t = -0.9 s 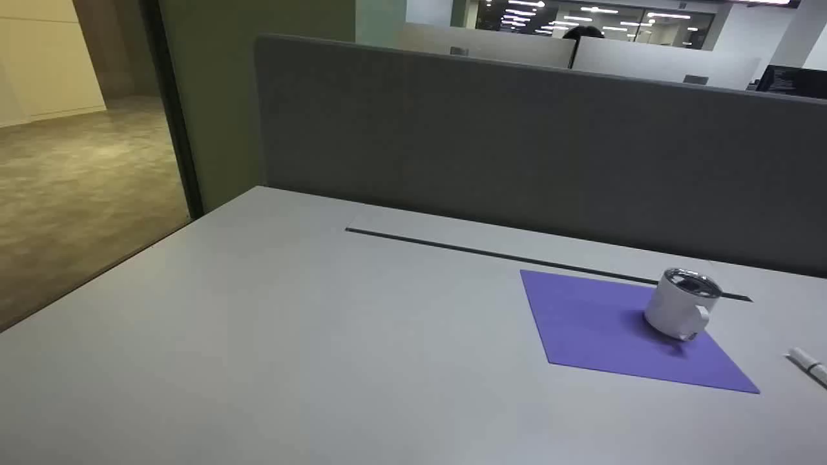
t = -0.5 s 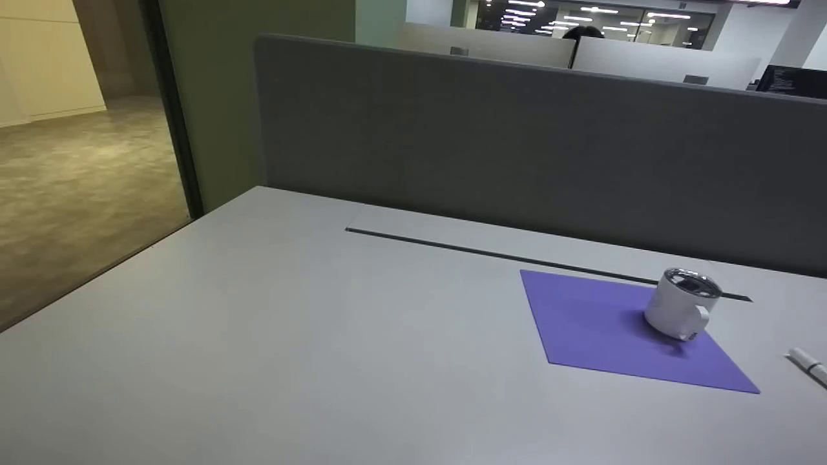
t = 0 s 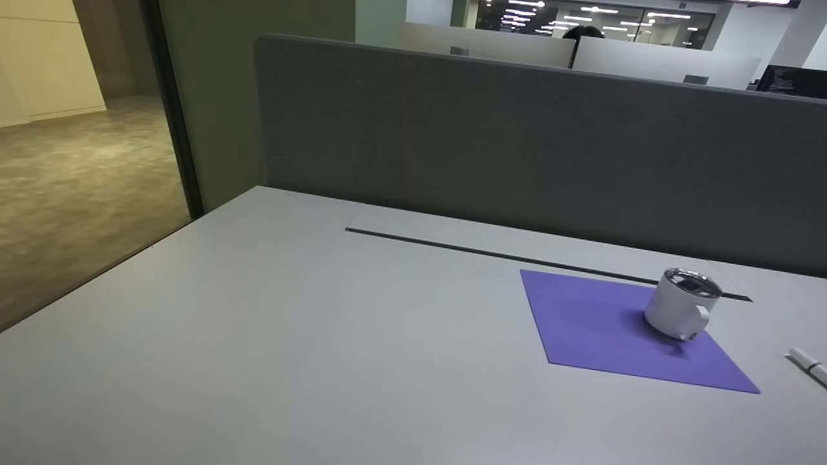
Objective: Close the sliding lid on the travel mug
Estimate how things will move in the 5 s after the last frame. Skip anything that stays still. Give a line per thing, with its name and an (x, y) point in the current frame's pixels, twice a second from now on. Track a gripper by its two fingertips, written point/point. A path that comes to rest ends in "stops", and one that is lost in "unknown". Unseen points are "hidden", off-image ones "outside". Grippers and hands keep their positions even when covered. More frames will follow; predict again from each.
black robot gripper: outside outside outside (805, 169)/(809, 168) (805, 172)/(809, 170) (793, 180)/(797, 178) (759, 205)/(763, 203) (723, 243)/(727, 242) (705, 269)/(709, 268) (693, 282)/(697, 281) (687, 285)/(691, 283)

